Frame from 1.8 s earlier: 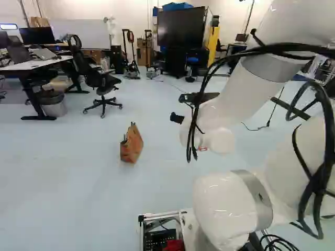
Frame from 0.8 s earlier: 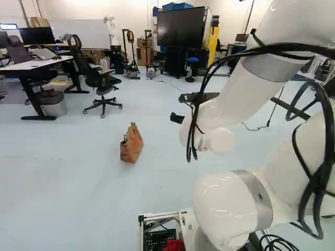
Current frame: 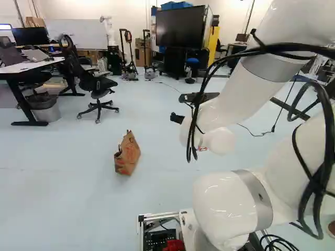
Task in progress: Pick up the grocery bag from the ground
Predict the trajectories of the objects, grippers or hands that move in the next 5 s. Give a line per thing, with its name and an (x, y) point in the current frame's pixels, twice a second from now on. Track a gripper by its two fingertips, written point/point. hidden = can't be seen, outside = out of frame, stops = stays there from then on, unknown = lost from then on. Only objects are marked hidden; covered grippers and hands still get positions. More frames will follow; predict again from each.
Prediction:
brown paper grocery bag: (128, 155) (132, 160) (139, 164) (148, 168) (158, 174) (163, 181) (163, 184) stops
robot's right gripper: (173, 114)/(195, 113) (173, 114)/(195, 113) (173, 114)/(195, 113) (173, 114)/(195, 113) (173, 114)/(195, 113) (172, 114)/(195, 113) (171, 113)/(193, 113) (169, 122)/(189, 120) (168, 135)/(187, 130) (165, 137)/(182, 132) (159, 137)/(176, 132)

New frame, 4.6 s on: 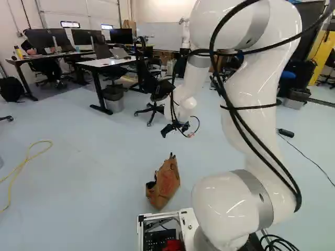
robot's right gripper: (164, 137)/(181, 132) (158, 137)/(174, 132) (155, 141)/(170, 135) (154, 144)/(170, 140) (154, 146)/(171, 147) (155, 148)/(171, 154) (157, 151)/(171, 160) (158, 155)/(171, 164) (158, 158)/(171, 167) (158, 161)/(171, 170) (158, 164)/(171, 173)

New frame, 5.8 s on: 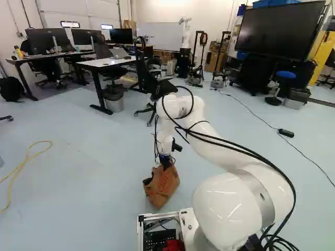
brown paper grocery bag: (162, 185) (161, 183) (160, 181) (159, 180) (159, 178) (159, 176) (159, 175) (160, 173) (160, 171) (161, 170) (162, 167)
robot's right gripper: (163, 170)/(164, 171) (163, 168)/(164, 169) (162, 166)/(162, 167) (161, 164)/(162, 165) (161, 162)/(162, 163) (161, 160)/(162, 161) (161, 158)/(162, 159) (162, 156)/(162, 156) (162, 153)/(163, 154) (162, 152)/(163, 153) (162, 149)/(163, 150)

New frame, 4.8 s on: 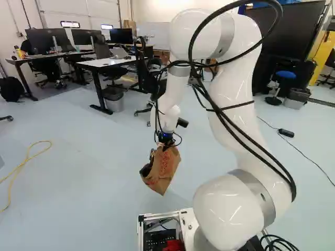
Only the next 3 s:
brown paper grocery bag: (161, 169) (163, 164) (166, 154) (169, 144) (173, 139) (178, 134) (182, 130)
robot's right gripper: (162, 151)/(163, 151) (163, 146)/(164, 147) (164, 139)/(165, 139) (169, 129)/(169, 130) (174, 121)/(175, 122) (179, 116)/(180, 116) (182, 114)/(183, 114)

